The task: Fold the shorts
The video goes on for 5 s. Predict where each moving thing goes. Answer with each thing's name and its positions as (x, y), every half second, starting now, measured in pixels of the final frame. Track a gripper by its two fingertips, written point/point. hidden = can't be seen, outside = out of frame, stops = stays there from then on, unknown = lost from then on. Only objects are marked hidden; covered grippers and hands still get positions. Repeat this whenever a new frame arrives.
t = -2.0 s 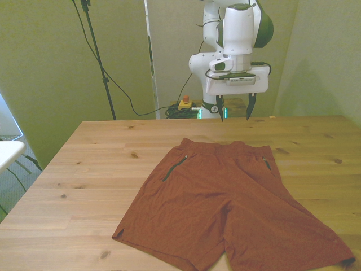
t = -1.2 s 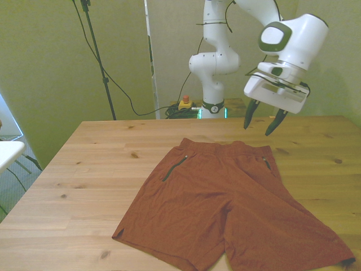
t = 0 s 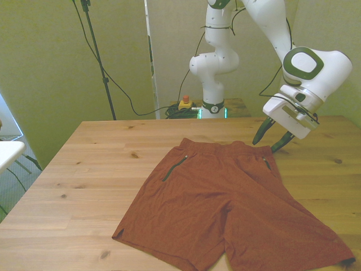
rust-orange shorts: (230, 212) (230, 212) (230, 212) (230, 212) (240, 204) (242, 197) (241, 191) (231, 190) (224, 192) stops
gripper: (256, 143)/(271, 151) (256, 143)/(270, 152) (257, 146)/(264, 150) (260, 148)/(262, 149) (268, 142)/(268, 142) (264, 135)/(264, 135) (251, 113)/(251, 113) (217, 111)/(217, 111) (202, 120)/(202, 120) (201, 130)/(202, 130) (196, 125)/(205, 124)

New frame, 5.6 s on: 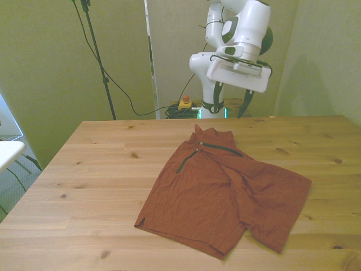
rust-orange shorts: (222, 194) (222, 194) (222, 194) (222, 194) (222, 194) (222, 194) (222, 194) (222, 194) (221, 194) (221, 194) (213, 194)
gripper: (218, 114)/(238, 119) (249, 142)/(269, 150) (279, 160)/(296, 165) (294, 165)/(309, 171) (290, 168)/(305, 175) (278, 171)/(294, 179) (280, 175)/(297, 183) (285, 180)/(299, 185) (289, 184)/(295, 186) (291, 186)/(291, 186) (278, 175)/(278, 175)

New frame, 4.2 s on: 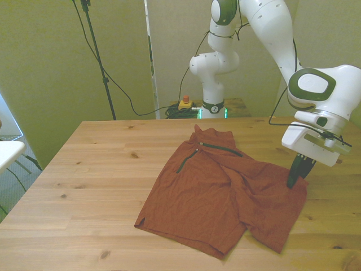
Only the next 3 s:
rust-orange shorts: (221, 194) (221, 194) (209, 195) (198, 196) (192, 195) (183, 193) (183, 193)
gripper: (290, 185)/(294, 186) (290, 185)/(290, 185) (257, 165)/(257, 165) (197, 154)/(197, 154) (157, 155)/(157, 155) (114, 150)/(118, 152) (185, 144)/(202, 146)

